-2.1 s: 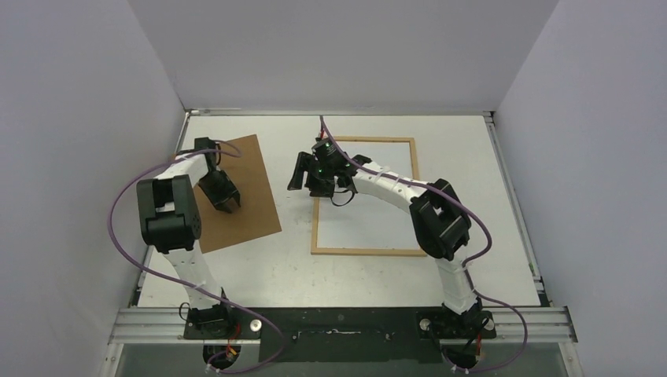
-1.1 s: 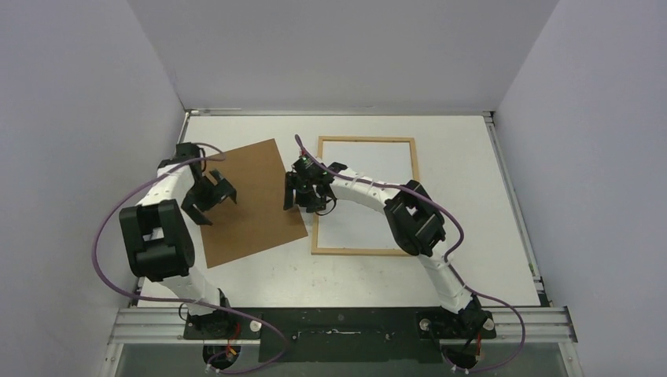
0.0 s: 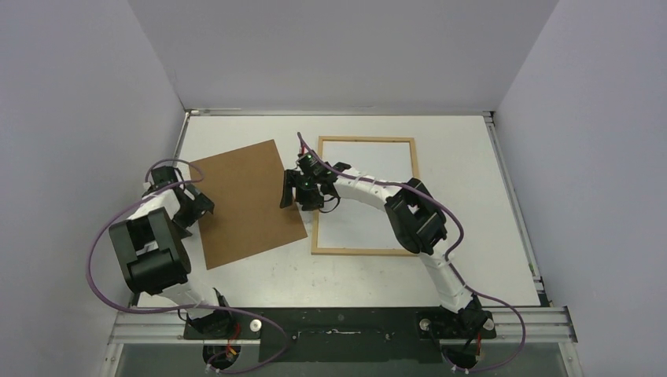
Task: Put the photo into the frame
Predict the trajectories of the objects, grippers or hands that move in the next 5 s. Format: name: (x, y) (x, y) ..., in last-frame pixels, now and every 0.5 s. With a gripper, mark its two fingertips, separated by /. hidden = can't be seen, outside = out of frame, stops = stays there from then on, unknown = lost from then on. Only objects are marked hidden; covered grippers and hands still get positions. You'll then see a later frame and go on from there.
brown backing board: (245, 199) (245, 199) (244, 197) (250, 196) (256, 195) (262, 194) stops
robot's left gripper: (193, 233)/(210, 213) (201, 217)/(209, 206) (200, 213)/(206, 204) (213, 210)/(217, 201) (214, 215)/(222, 200) (213, 229)/(225, 214) (218, 232)/(230, 218) (218, 231)/(228, 219) (224, 231)/(233, 219) (215, 243)/(231, 227) (224, 253)/(240, 236)
robot's right gripper: (281, 206)/(300, 208) (278, 204)/(295, 206) (279, 199)/(292, 204) (272, 194)/(284, 198) (286, 191)/(303, 195) (297, 202)/(315, 204) (291, 206)/(309, 208) (291, 196)/(307, 203) (277, 193)/(292, 202) (294, 203)/(312, 208) (302, 212)/(322, 215)

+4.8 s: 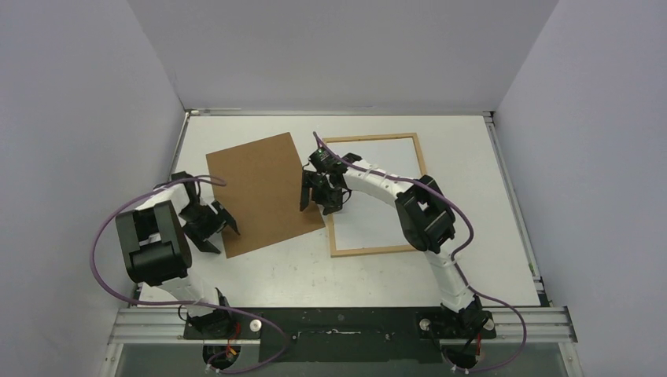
robot's left gripper: (222, 251)/(238, 235) (229, 252)/(242, 237) (231, 250)/(242, 236) (234, 240)/(244, 225) (216, 232)/(231, 216) (214, 232)/(230, 217) (224, 240)/(238, 227) (232, 247)/(244, 234) (243, 242)/(253, 228) (222, 253)/(241, 234) (226, 269)/(242, 247)
robot's right gripper: (302, 209)/(321, 212) (298, 214)/(319, 217) (299, 203)/(316, 213) (292, 203)/(310, 210) (299, 198)/(319, 200) (301, 198)/(322, 197) (303, 202)/(324, 201) (297, 203)/(316, 205) (297, 213)/(314, 220) (306, 213)/(325, 217) (306, 220)/(327, 223)

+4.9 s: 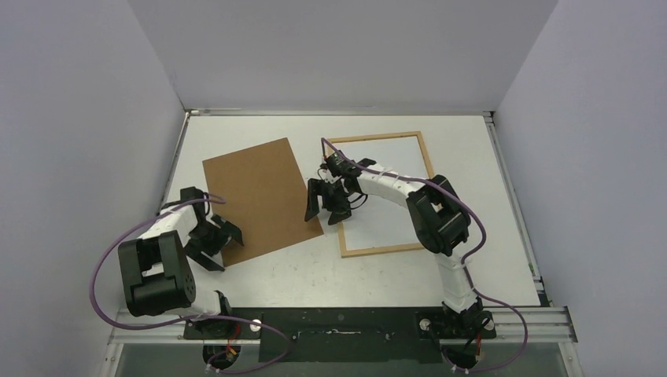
brown backing board: (260, 198) (260, 198) (260, 198) (263, 192) (268, 187) (268, 186) (268, 186) (264, 186) stops
robot's left gripper: (225, 268)/(242, 246) (228, 269)/(242, 246) (219, 260)/(233, 238) (225, 242)/(236, 222) (237, 240)/(243, 220) (237, 249)/(243, 227) (231, 251)/(241, 229) (232, 241)/(242, 221) stops
robot's right gripper: (306, 219)/(326, 222) (304, 220)/(324, 225) (305, 217)/(325, 222) (302, 213)/(320, 220) (297, 200)/(312, 212) (304, 193)/(322, 201) (306, 195)/(327, 197) (301, 196)/(321, 198) (299, 184)/(315, 192) (301, 178)/(314, 190) (302, 172)/(314, 185)

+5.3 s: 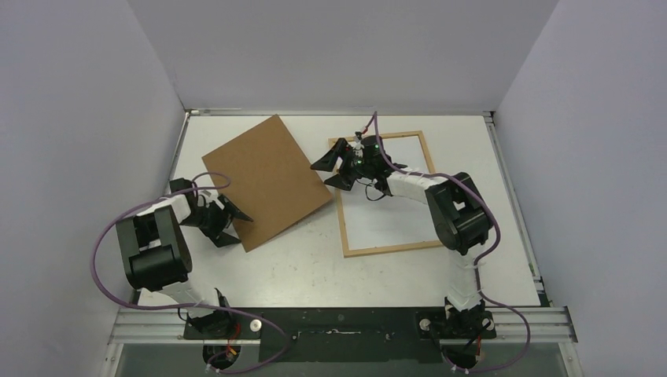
brown backing board: (265, 180) (295, 184) (296, 184) (296, 184) (290, 180) (285, 175) (289, 169) (296, 157) (302, 147) (306, 158) (308, 164)
robot's left gripper: (243, 239)/(253, 221) (266, 239)/(277, 223) (269, 240)/(280, 224) (269, 240)/(279, 226) (270, 239)/(279, 226) (269, 237)/(279, 224) (270, 235)/(279, 222) (269, 232)/(278, 219) (243, 205)/(256, 182) (262, 198)/(268, 175) (275, 186)/(274, 172)
robot's right gripper: (310, 168)/(322, 181) (337, 183)/(352, 193) (350, 201)/(368, 207) (348, 202)/(362, 207) (350, 193)/(352, 195) (342, 179)/(344, 180) (339, 180)/(341, 182) (334, 175)/(334, 175) (349, 153)/(349, 153) (355, 157)/(355, 157) (363, 169)/(363, 170)

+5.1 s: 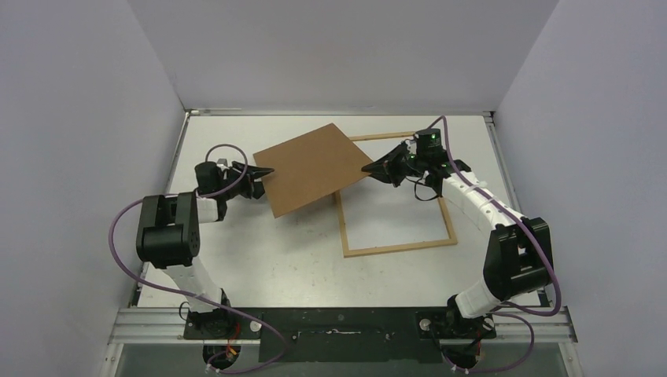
brown backing board: (308, 165) (294, 151) (280, 138) (292, 136) (308, 142) (316, 149) (323, 154) (330, 147) (332, 150) (341, 177) (343, 179)
wooden picture frame: (388, 193) (388, 193) (388, 193) (387, 193) (375, 193) (360, 194) (348, 195) stops
robot's left gripper: (275, 179)/(274, 171) (265, 159)/(265, 159) (240, 140)/(240, 140) (246, 131)/(246, 131) (266, 136)/(266, 136) (273, 149)/(273, 149) (283, 141)/(283, 141) (286, 135)/(286, 135) (287, 147)/(287, 138) (272, 181)/(279, 167) (268, 195)/(277, 182)
robot's right gripper: (363, 170)/(363, 170) (374, 164)/(386, 181) (440, 173)/(452, 184) (444, 185)/(455, 194) (422, 192)/(433, 200) (410, 188)/(424, 201) (388, 133)/(397, 152) (378, 123)/(379, 136) (376, 134)/(376, 134) (376, 151)/(376, 151) (377, 157)/(378, 157)

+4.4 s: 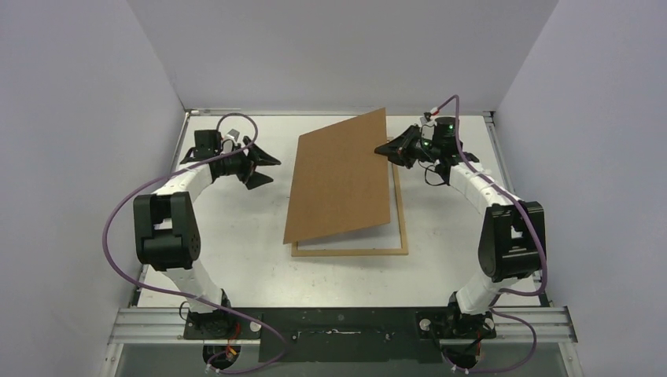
brown backing board: (341, 177) (343, 179) (345, 181) (346, 183) (346, 183) (346, 182) (344, 185) (345, 192) stops
robot's left gripper: (274, 177)/(280, 163) (267, 194)/(276, 181) (277, 196)/(286, 184) (290, 197)/(297, 188) (290, 197)/(295, 191) (290, 197)/(295, 192) (290, 197)/(296, 190) (289, 195)/(297, 186) (289, 195)/(297, 186) (288, 195)/(297, 186) (281, 192)/(292, 182)
robot's right gripper: (376, 150)/(376, 150) (377, 158)/(377, 158) (379, 157)/(379, 157) (377, 159)/(378, 159) (377, 158)/(377, 158) (377, 156)/(377, 156) (375, 164)/(377, 166) (375, 169)/(389, 179) (372, 176)/(385, 184) (368, 174)/(384, 181) (382, 175)/(404, 181)

